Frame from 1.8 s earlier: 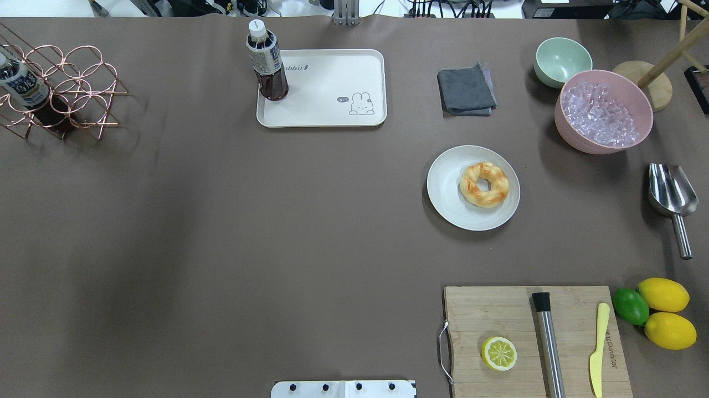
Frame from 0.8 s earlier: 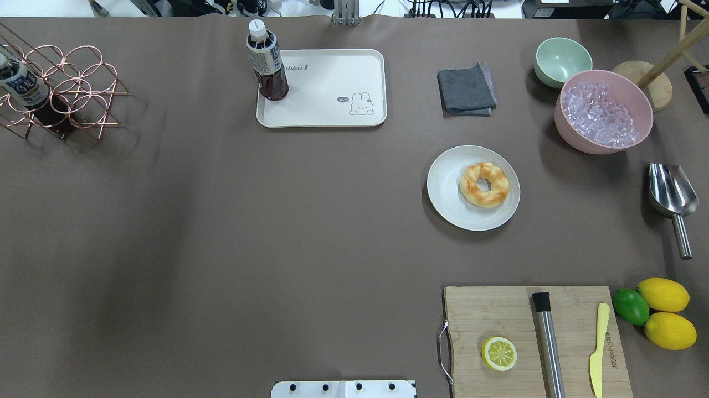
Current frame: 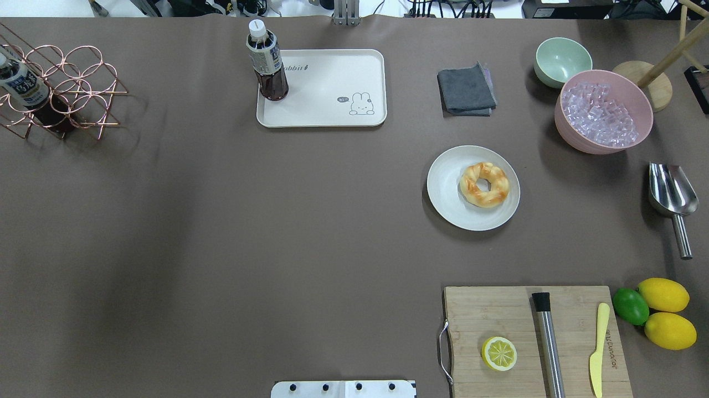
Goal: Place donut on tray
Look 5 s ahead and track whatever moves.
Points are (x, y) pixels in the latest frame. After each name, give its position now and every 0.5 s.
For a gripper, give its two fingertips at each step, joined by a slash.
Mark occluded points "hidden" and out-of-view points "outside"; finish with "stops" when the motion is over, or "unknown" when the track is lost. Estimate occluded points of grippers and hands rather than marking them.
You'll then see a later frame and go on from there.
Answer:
black robot gripper: outside outside (623, 174)/(673, 178) (558, 183)/(607, 186) (518, 186)/(565, 189) (505, 193)/(547, 198) (500, 194)/(539, 198) (508, 197)/(548, 203) (510, 208)/(541, 212) (512, 210)/(531, 212) (517, 202)/(524, 202)

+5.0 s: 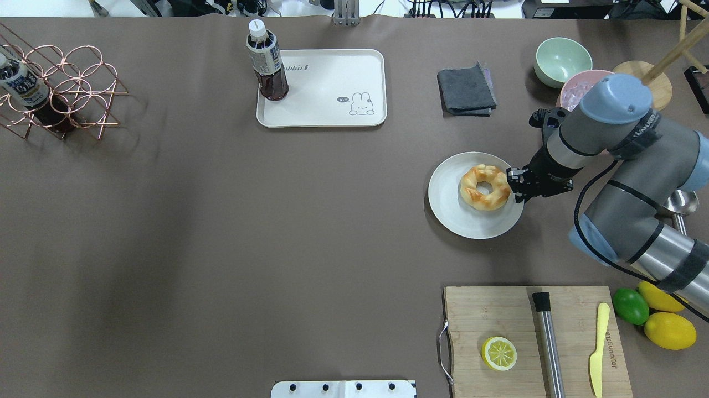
white round plate: (476, 196) (448, 146) (420, 97) (387, 66) (345, 68) (336, 84) (333, 87) (340, 84) stops
golden donut: (485, 187) (458, 139) (432, 91) (399, 60) (356, 61) (346, 77) (343, 80) (350, 78) stops
black robot gripper: (517, 201)/(524, 201) (490, 152)/(496, 153) (463, 103)/(469, 104) (429, 72)/(435, 73) (386, 72)/(391, 74) (375, 87)/(379, 88) (370, 90)/(375, 92) (376, 89)/(381, 90) (368, 84)/(391, 87) (393, 65)/(426, 68) (476, 71)/(516, 71)

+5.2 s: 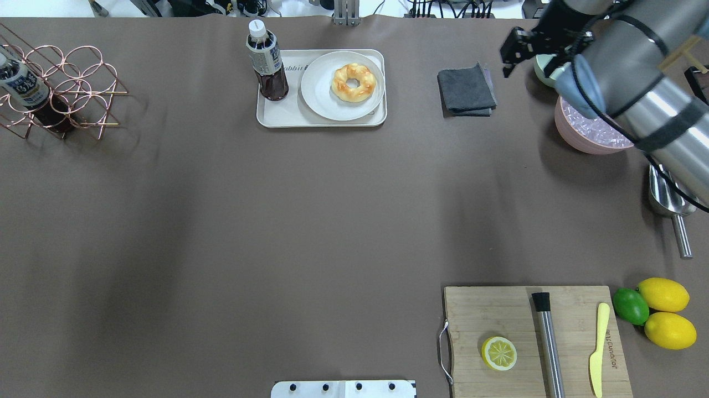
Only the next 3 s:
black robot gripper: (506, 75)/(547, 75) (649, 134)/(695, 131) outside outside outside outside outside

